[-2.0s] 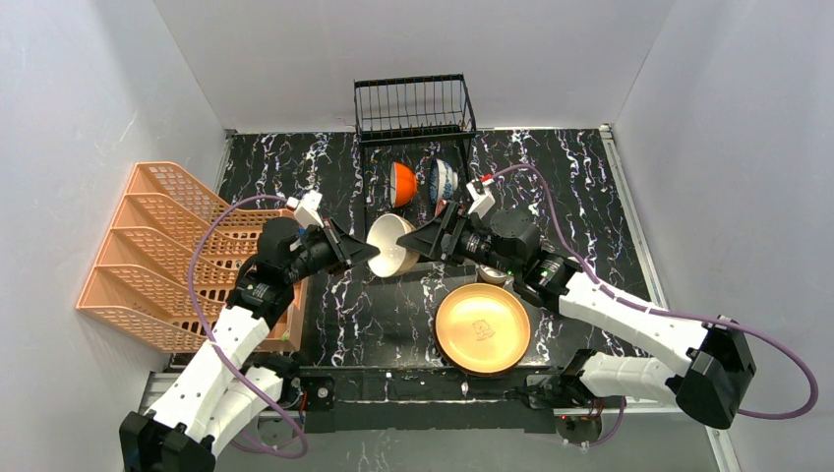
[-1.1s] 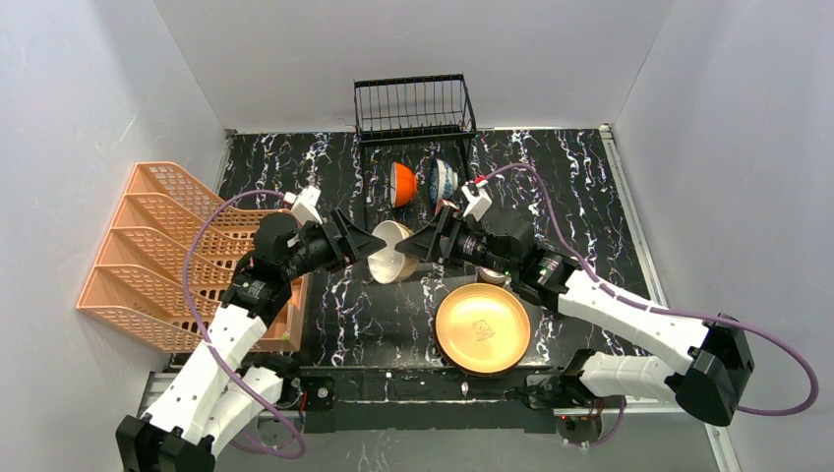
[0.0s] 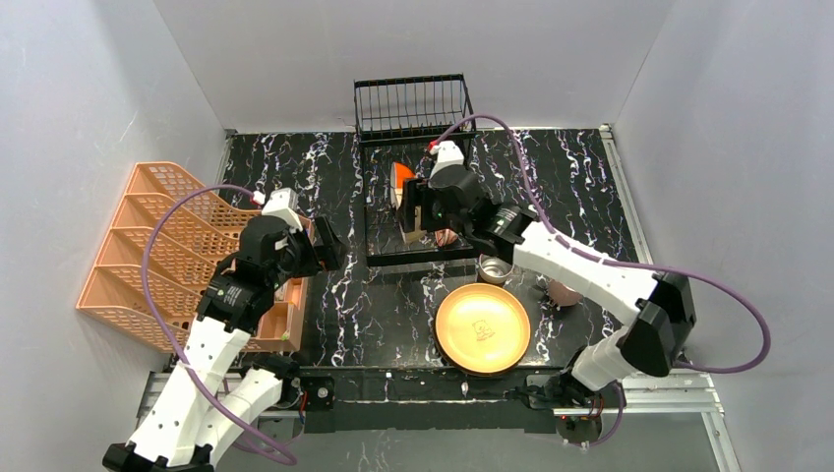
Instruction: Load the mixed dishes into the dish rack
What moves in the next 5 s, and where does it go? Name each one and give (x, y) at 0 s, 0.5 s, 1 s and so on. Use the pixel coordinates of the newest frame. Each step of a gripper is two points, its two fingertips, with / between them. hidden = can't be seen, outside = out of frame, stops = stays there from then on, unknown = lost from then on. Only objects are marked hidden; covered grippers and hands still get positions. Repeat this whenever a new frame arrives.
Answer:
robot's left gripper: (308, 253)/(345, 247) (306, 262)/(344, 257) (306, 261)/(344, 256) (306, 261)/(344, 255) (306, 260)/(344, 255) (306, 260)/(344, 255) (306, 260)/(344, 255) (306, 261)/(344, 255) (309, 262)/(347, 257) (324, 259)/(358, 254) (348, 253)/(374, 248)
robot's right gripper: (398, 213)/(427, 208) (395, 220)/(424, 212) (397, 222)/(425, 214) (394, 223)/(421, 217) (389, 222)/(416, 220) (388, 222)/(416, 221) (387, 223)/(420, 223) (392, 219)/(426, 219) (401, 198)/(438, 198) (442, 209)/(479, 209) (464, 227)/(502, 226)

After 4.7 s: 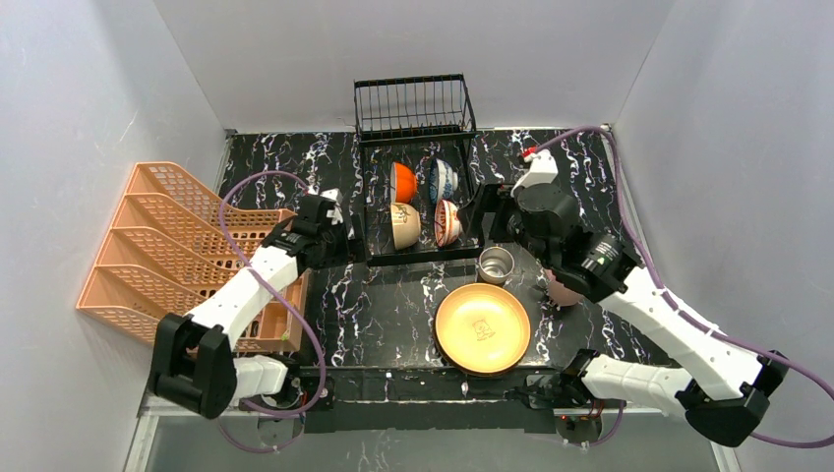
beige floral bowl: (405, 226) (405, 226) (405, 226) (409, 228) (421, 230) (430, 228) (430, 228) (430, 228) (430, 228) (427, 227) (412, 224)
black wire dish rack: (417, 171) (417, 171) (417, 171) (419, 171) (427, 171) (434, 169) (434, 169) (434, 169) (434, 169) (428, 168) (392, 168)
orange bowl: (403, 184) (403, 184) (403, 184) (405, 186) (412, 189) (418, 188) (418, 188) (418, 188) (418, 188) (413, 187) (384, 193)
blue patterned bowl: (443, 180) (443, 180) (443, 180) (444, 181) (451, 181) (457, 179) (457, 179) (457, 179) (457, 179) (450, 177) (415, 173)
red patterned bowl: (450, 223) (450, 223) (450, 223) (453, 223) (464, 222) (472, 219) (472, 219) (472, 219) (472, 219) (468, 216) (445, 204)
robot's left gripper: (340, 261)/(369, 256) (356, 252)/(372, 249) (367, 251)/(369, 251) (371, 255)/(373, 254) (389, 259)/(391, 258) (389, 261)/(407, 257) (343, 240)/(371, 237) (317, 252)/(349, 251) (322, 259)/(353, 259) (319, 258)/(351, 258) (313, 256)/(346, 255)
robot's right gripper: (459, 212)/(496, 212) (466, 231)/(503, 230) (467, 239)/(504, 238) (464, 248)/(500, 247) (455, 260)/(490, 258) (434, 267)/(467, 270) (425, 262)/(452, 278) (416, 260)/(438, 280) (411, 259)/(428, 275) (406, 260)/(415, 268) (410, 259)/(412, 261)

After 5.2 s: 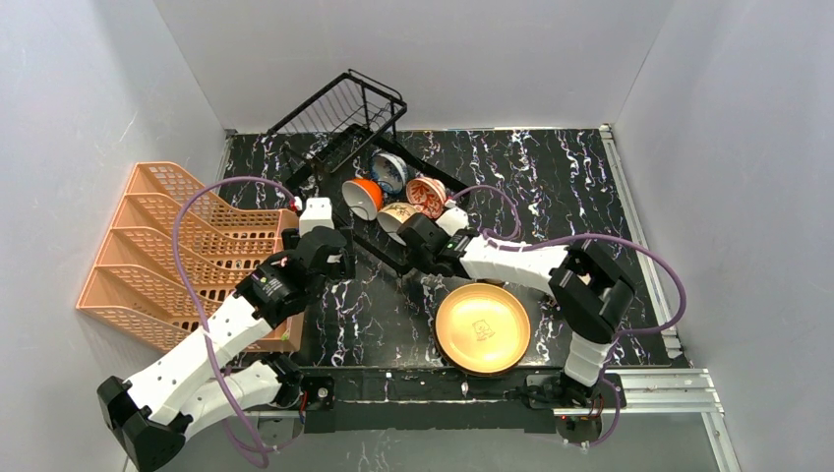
beige floral bowl: (400, 222) (425, 216) (447, 205) (451, 202) (453, 201) (453, 201) (453, 201) (453, 201) (454, 198) (462, 191) (479, 186)
black wire dish rack: (365, 168) (379, 171) (392, 170) (396, 169) (397, 168) (397, 168) (397, 168) (397, 168) (398, 168) (403, 167) (413, 175)
orange bowl: (362, 198) (380, 201) (397, 198) (403, 197) (405, 197) (405, 197) (405, 197) (405, 197) (406, 197) (415, 195) (432, 200)
blue patterned bowl: (388, 172) (396, 171) (405, 166) (408, 165) (409, 164) (409, 164) (409, 164) (409, 164) (410, 164) (413, 163) (419, 169)
red patterned bowl: (426, 197) (440, 187) (452, 174) (455, 171) (456, 169) (456, 169) (456, 169) (456, 169) (456, 168) (460, 161) (465, 158)
robot's left gripper: (311, 256)/(345, 255) (308, 255)/(342, 253) (308, 255)/(342, 253) (303, 254)/(334, 250) (300, 236)/(327, 230) (300, 231)/(320, 219) (310, 207)/(325, 192) (327, 211)/(339, 198) (332, 203)/(334, 202) (343, 212)/(345, 211) (363, 233)/(366, 232)
robot's right gripper: (411, 258)/(414, 259) (453, 246)/(456, 248) (477, 228)/(480, 229) (484, 220)/(490, 222) (491, 185)/(507, 194) (463, 200)/(477, 210) (435, 219)/(449, 229) (434, 228)/(447, 241) (444, 221)/(454, 233) (466, 212)/(474, 222) (490, 207)/(497, 218)

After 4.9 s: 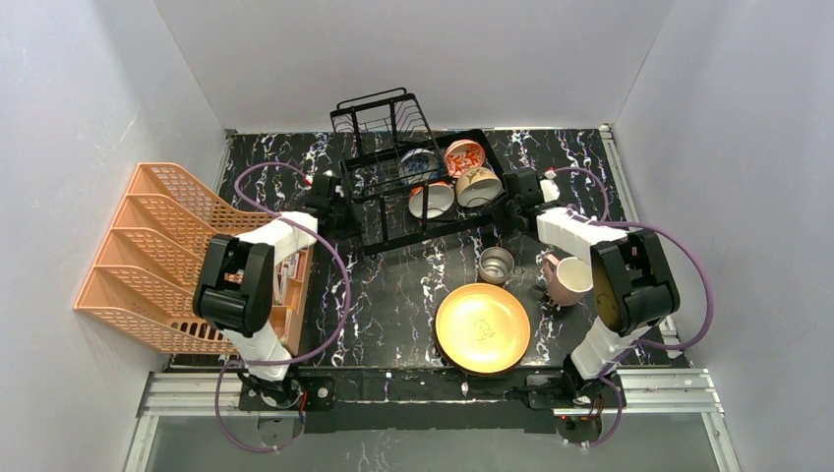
beige floral bowl: (478, 186) (478, 185) (475, 182) (474, 181) (474, 181) (474, 181) (474, 181) (474, 181) (474, 181) (472, 177) (467, 168)
black wire dish rack: (412, 173) (414, 182) (410, 186) (409, 186) (409, 186) (409, 186) (409, 186) (409, 186) (409, 186) (410, 191) (413, 196)
blue patterned bowl: (420, 168) (416, 174) (410, 177) (409, 177) (409, 177) (409, 177) (409, 177) (409, 177) (409, 177) (407, 180) (406, 184)
red patterned bowl: (465, 158) (459, 160) (450, 158) (448, 158) (448, 158) (448, 158) (448, 158) (448, 158) (448, 158) (444, 157) (433, 155)
robot's left gripper: (361, 231)/(364, 229) (371, 251)/(373, 249) (373, 256)/(386, 249) (353, 248)/(375, 240) (311, 241)/(333, 229) (301, 218)/(322, 205) (308, 215)/(327, 201) (310, 213)/(329, 199) (309, 212)/(328, 198) (308, 217)/(329, 202) (309, 221)/(329, 206)
robot's right gripper: (487, 208)/(495, 218) (493, 205)/(501, 214) (488, 196)/(500, 206) (489, 179)/(503, 191) (471, 205)/(486, 217) (440, 250)/(455, 262) (430, 247)/(445, 261) (417, 237)/(429, 251) (420, 245)/(426, 252) (429, 248)/(430, 249) (453, 246)/(454, 246)

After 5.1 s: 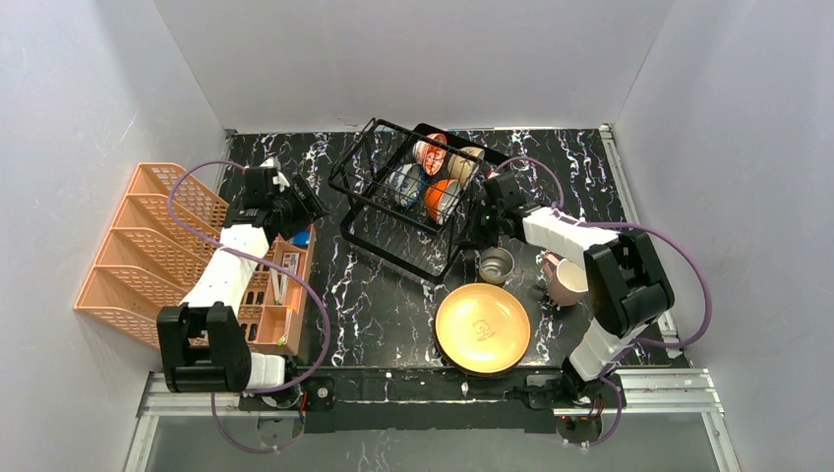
beige floral bowl: (465, 166) (441, 162) (423, 162) (417, 155) stops
orange bowl: (442, 201) (428, 201) (421, 202) (420, 194) stops
blue patterned bowl: (405, 185) (388, 192) (379, 201) stops
red patterned bowl: (430, 154) (402, 157) (383, 164) stops
robot's left gripper: (307, 225)/(327, 210) (295, 245)/(317, 230) (293, 251)/(315, 236) (294, 248)/(316, 233) (296, 250)/(317, 236) (296, 250)/(318, 236) (313, 256)/(335, 244) (345, 285)/(367, 276) (389, 317)/(411, 313) (424, 317)/(444, 314) (432, 321)/(446, 319)
robot's right gripper: (457, 244)/(458, 245) (454, 240)/(455, 240) (462, 232)/(464, 232) (464, 222)/(465, 222) (470, 214)/(480, 214) (501, 179)/(518, 183) (510, 198)/(530, 203) (508, 257)/(527, 263) (506, 300)/(527, 306) (513, 301)/(535, 308) (514, 297)/(536, 306)

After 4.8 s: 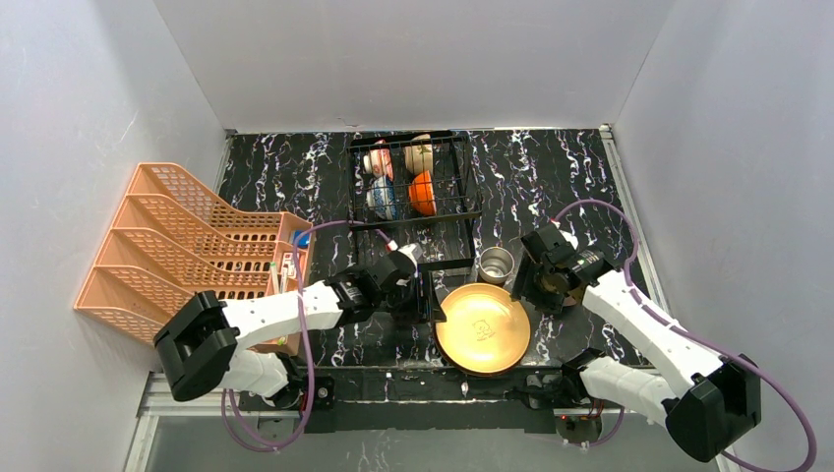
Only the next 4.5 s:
yellow plate: (482, 327) (482, 327) (483, 329) (479, 322) (469, 316) (464, 297) (461, 292) (465, 290) (470, 266) (469, 191)
robot's left gripper: (428, 320)/(444, 318) (437, 324)/(444, 324) (439, 324)/(441, 324) (435, 315)/(436, 315) (423, 311)/(424, 311) (417, 294)/(418, 294) (417, 289)/(418, 289) (404, 286)/(427, 282) (374, 238)/(412, 239) (305, 226)/(350, 226)
robot's right gripper: (514, 298)/(536, 306) (515, 296)/(536, 304) (515, 295)/(536, 304) (508, 284)/(533, 293) (494, 286)/(516, 293) (484, 285)/(502, 292) (489, 287)/(491, 288) (491, 285)/(495, 286) (497, 257)/(501, 257) (499, 183)/(504, 183)

